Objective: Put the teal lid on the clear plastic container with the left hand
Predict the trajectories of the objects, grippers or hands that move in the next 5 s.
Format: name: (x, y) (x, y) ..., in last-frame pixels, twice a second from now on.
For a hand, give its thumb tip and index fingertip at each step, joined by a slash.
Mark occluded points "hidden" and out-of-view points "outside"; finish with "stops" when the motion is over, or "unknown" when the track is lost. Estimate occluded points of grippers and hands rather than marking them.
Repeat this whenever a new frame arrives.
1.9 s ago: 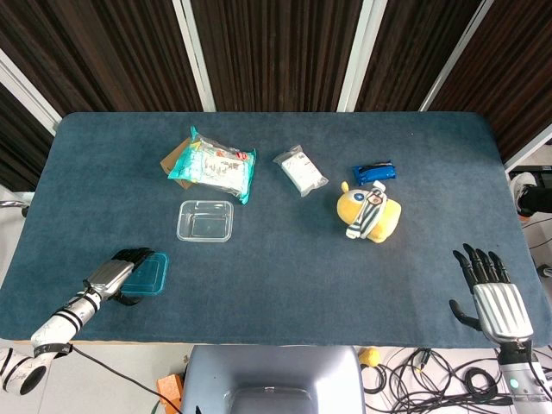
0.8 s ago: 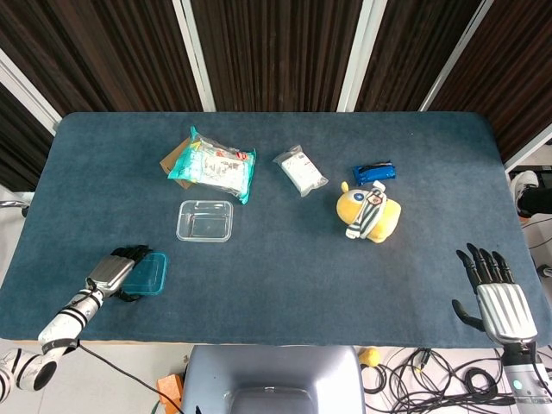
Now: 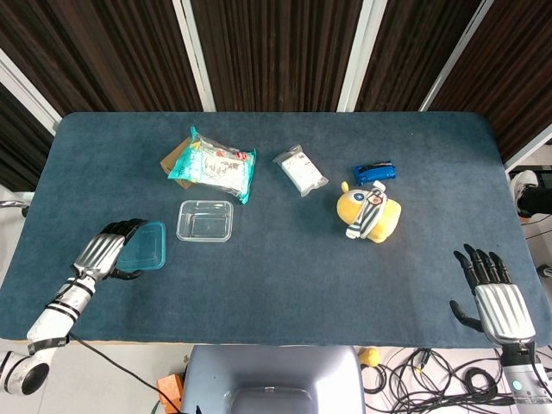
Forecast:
teal lid: (138, 246) (177, 208) (202, 213) (214, 218) (209, 220) (205, 220) (202, 220) (201, 218) (204, 218) (205, 216) (204, 213)
left robot hand: (142, 273)/(147, 221) (180, 233)/(179, 183) (205, 237)/(205, 189) (218, 240)/(220, 194) (213, 242)/(218, 196) (208, 242)/(214, 197) (204, 241)/(210, 197) (203, 241)/(209, 196) (206, 240)/(213, 195) (208, 238)/(213, 192) (206, 235)/(211, 189)
right robot hand: (451, 302)/(455, 252) (452, 298)/(456, 248) (458, 296)/(463, 246) (463, 296)/(468, 246) stops

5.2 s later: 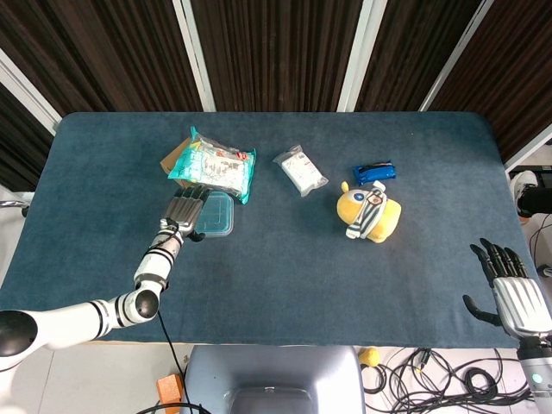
left robot hand: (204, 234)/(210, 188) (204, 237)/(213, 192) (207, 240)/(219, 195) (210, 245)/(224, 202) (214, 249)/(228, 205) (219, 254)/(235, 210) (223, 252)/(239, 209) (227, 251)/(242, 207) (195, 247)/(208, 201) (160, 255)/(167, 210) (176, 257)/(186, 213)

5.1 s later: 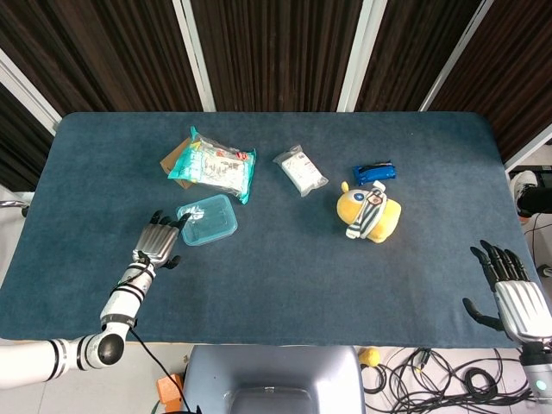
left robot hand: (179, 257)/(190, 214) (187, 254)/(198, 211) (191, 249)/(201, 207) (203, 242)/(214, 207) (205, 248)/(217, 213) (209, 249)/(221, 215) (215, 244)/(227, 210) (222, 236)/(234, 204) (220, 237)/(232, 208) (219, 231)/(231, 202) (219, 221)/(231, 192)

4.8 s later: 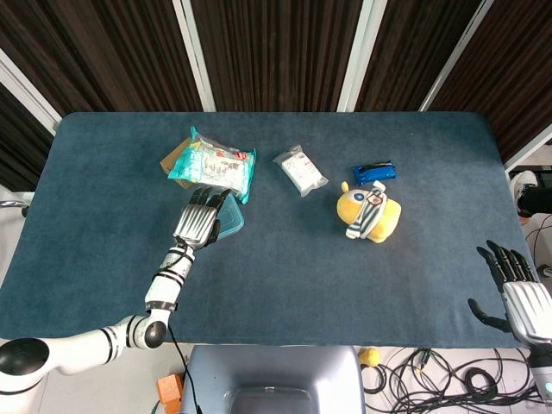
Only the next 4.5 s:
left robot hand: (218, 221)/(230, 191) (221, 222)/(233, 193) (220, 223)/(232, 195) (213, 224)/(224, 195) (199, 228)/(210, 199) (194, 233)/(204, 204) (195, 234)/(206, 204) (196, 234)/(206, 204) (177, 249)/(185, 216) (129, 286)/(131, 243)

